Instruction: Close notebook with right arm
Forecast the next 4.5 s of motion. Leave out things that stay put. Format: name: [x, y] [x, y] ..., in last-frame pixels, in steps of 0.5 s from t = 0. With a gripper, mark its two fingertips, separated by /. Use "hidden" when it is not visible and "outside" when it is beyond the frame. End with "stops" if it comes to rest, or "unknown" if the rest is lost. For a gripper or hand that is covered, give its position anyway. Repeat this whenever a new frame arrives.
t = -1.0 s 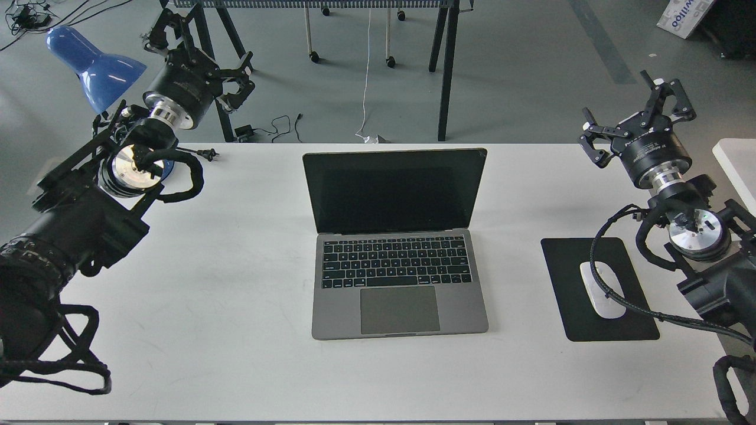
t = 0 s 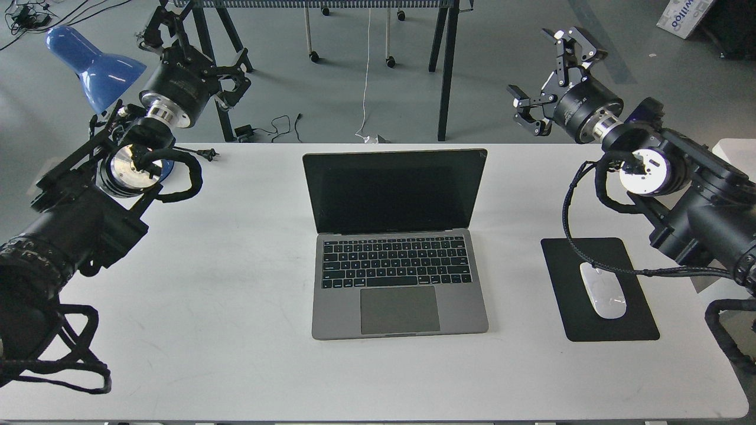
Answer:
gray laptop: [397, 243] [398, 250] [398, 265] [399, 281] stops
robot's right gripper: [535, 36]/[505, 88] [471, 66]/[452, 118] [468, 97]/[451, 148] [464, 143]/[451, 192] [459, 185]/[452, 231] [467, 218]/[465, 262] [456, 233]/[457, 276] [455, 234]/[456, 276] [515, 113]/[495, 162] [645, 5]/[583, 51]

